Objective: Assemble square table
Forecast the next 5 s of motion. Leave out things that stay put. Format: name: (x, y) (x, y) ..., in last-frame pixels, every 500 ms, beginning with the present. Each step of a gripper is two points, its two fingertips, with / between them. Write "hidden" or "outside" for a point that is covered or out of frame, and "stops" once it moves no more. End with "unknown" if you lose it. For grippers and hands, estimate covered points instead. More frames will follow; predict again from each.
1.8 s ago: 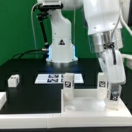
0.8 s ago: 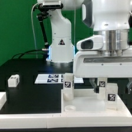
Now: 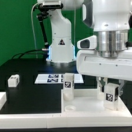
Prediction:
gripper: (107, 93)/(117, 94) (110, 91)/(114, 95) (111, 91)/(114, 96) (105, 91)/(123, 96) (99, 94)/(124, 95) (105, 94)/(117, 95) (105, 93)/(114, 95) (112, 92)/(113, 96) (110, 92)/(114, 99) (103, 93)/(120, 99) (100, 94)/(121, 98)

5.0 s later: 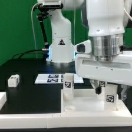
gripper: (100, 94)/(121, 98) (106, 95)/(113, 98) (106, 94)/(110, 98) (109, 94)/(106, 98) (109, 92)/(106, 99) (101, 73)/(98, 80) (101, 75)/(98, 81) (92, 73)/(91, 78) (69, 64)/(70, 66) (64, 66)/(73, 67) (30, 74)/(46, 75)

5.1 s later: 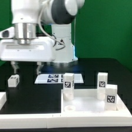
white table leg: (14, 81) (14, 81) (14, 81) (14, 81) (14, 81) (13, 81) (13, 81) (13, 81) (12, 78) (11, 69) (15, 64)
gripper: (23, 74)/(39, 75) (11, 74)/(30, 75) (5, 81)/(23, 82) (1, 78)/(18, 78) (1, 80)/(17, 79) (1, 81)/(17, 80) (5, 80)/(20, 79) (9, 79)/(16, 79) (9, 79)/(16, 79) (8, 66)/(15, 65) (9, 63)/(16, 63)

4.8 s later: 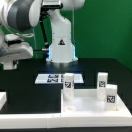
white table leg: (10, 64) (22, 64) (33, 65) (50, 67) (57, 72) (60, 75) (60, 79) (62, 85) (69, 91) (70, 94) (67, 96)
gripper: (7, 64)/(14, 63) (16, 63)/(24, 63) (19, 65)/(27, 66) (43, 63)/(52, 64) (41, 65)/(51, 66) (57, 74)/(67, 75) (55, 75)/(65, 76) (59, 84)/(69, 85) (65, 90)/(75, 91) (66, 93)/(76, 94) (61, 93)/(81, 94)

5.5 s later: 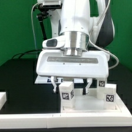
white table leg: (67, 96) (67, 96) (67, 96) (67, 96) (67, 96) (69, 96) (69, 96) (69, 96) (69, 96) (70, 96) (71, 97)
gripper: (59, 93)/(83, 95) (58, 91)/(82, 92) (57, 86)/(82, 87) (55, 90)/(79, 90) (56, 90)/(78, 91) (62, 90)/(72, 91) (62, 89)/(67, 92) (67, 89)/(66, 93) (65, 88)/(72, 95) (63, 90)/(82, 95) (69, 91)/(84, 94)

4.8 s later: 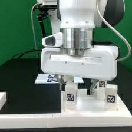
white table leg: (71, 97) (71, 97) (70, 97) (69, 97) (69, 97) (69, 97) (68, 97) (67, 97) (70, 97) stops
gripper: (66, 91)/(88, 94) (69, 91)/(78, 94) (69, 92)/(73, 95) (69, 92)/(69, 95) (63, 92)/(77, 97) (56, 94)/(79, 95) (58, 95)/(73, 95) (61, 94)/(70, 96) (65, 93)/(68, 96) (69, 93)/(67, 97) (65, 91)/(74, 98)

